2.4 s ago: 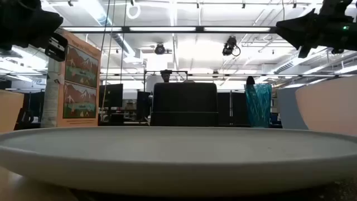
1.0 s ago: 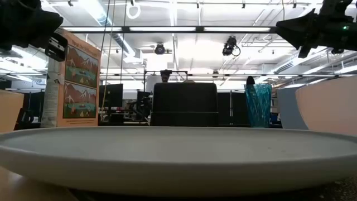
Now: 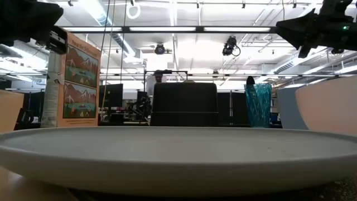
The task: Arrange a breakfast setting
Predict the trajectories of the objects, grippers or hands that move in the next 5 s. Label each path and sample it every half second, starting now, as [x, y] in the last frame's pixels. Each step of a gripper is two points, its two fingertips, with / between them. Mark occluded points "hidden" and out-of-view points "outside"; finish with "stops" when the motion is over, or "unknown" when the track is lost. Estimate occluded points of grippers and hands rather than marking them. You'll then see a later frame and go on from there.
robot's left gripper: [62, 12]/[60, 10] [61, 9]/[59, 7] [72, 9]/[71, 7] [35, 57]/[36, 56] [36, 69]/[48, 70] [34, 69]/[50, 73] [48, 73]/[63, 75] [47, 76]/[61, 78] [38, 74]/[51, 74] [55, 60]/[66, 60] [40, 67]/[54, 68]
robot's right gripper: [276, 25]/[275, 30] [281, 14]/[280, 20] outside/[285, 7] [277, 12]/[273, 19] [278, 10]/[273, 17] [274, 10]/[268, 17] [265, 14]/[259, 20] [266, 9]/[259, 16] stops

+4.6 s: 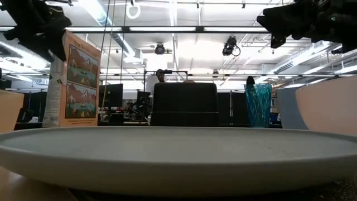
orange cereal box: [73, 80] [73, 80] [73, 80] [75, 79] [79, 79] [88, 79] [108, 65] [123, 52] [132, 38] [150, 21] [167, 13]
robot's left gripper: [53, 63]/[65, 62] [40, 71]/[55, 72] [44, 69]/[65, 71] [59, 85]/[78, 87] [57, 108]/[75, 108] [69, 104]/[76, 105] [92, 72]/[93, 72] [85, 49]/[85, 48] [71, 37]/[69, 35] [77, 18]/[75, 17] outside
robot's right gripper: [263, 12]/[257, 18] [265, 9]/[259, 14] [267, 6]/[260, 12] [270, 2]/[262, 8] [265, 7]/[258, 13] [263, 6]/[256, 12] [260, 13]/[254, 19] [257, 8]/[252, 15] [256, 11]/[254, 19] outside outside

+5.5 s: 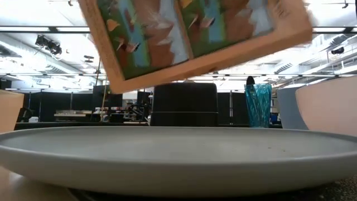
orange cereal box: [184, 4] [196, 3] [208, 1] [219, 2] [231, 24] [237, 34] [237, 34] [237, 34] [237, 31] [238, 28] [240, 23]
robot's left gripper: outside outside outside outside [170, 7]/outside outside [109, 29]/[95, 15] [125, 60]/[114, 51] [145, 76]/[133, 72] [154, 59]/[139, 50] [153, 46]/[141, 39]

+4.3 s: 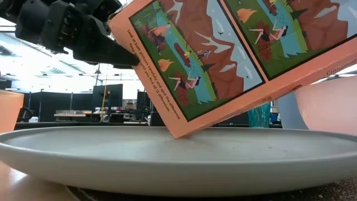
orange cereal box: [237, 30] [239, 25] [237, 18] [232, 10] [229, 10] [229, 11] [232, 2] [243, 6] [247, 5] [252, 2] [258, 3]
robot's left gripper: [150, 67]/[138, 61] [155, 48]/[140, 40] [150, 26]/[138, 15] [154, 7]/outside [153, 1]/outside outside outside outside outside outside outside

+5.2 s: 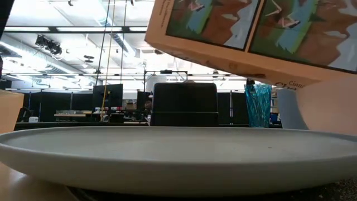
orange cereal box: [260, 6] [260, 6] [261, 7] [262, 4] [255, 0] [251, 1] [250, 1] stops

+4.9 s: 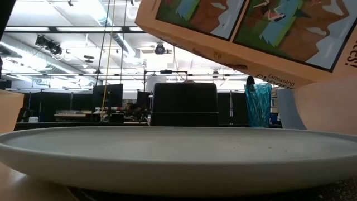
orange cereal box: [249, 0] [245, 2] [245, 1] [249, 0] [254, 0] [259, 1] [264, 5] [269, 9] [260, 10] [242, 9] [238, 13]
robot's left gripper: outside outside outside outside outside outside outside [160, 11]/outside [162, 12]/outside [153, 6]/outside outside

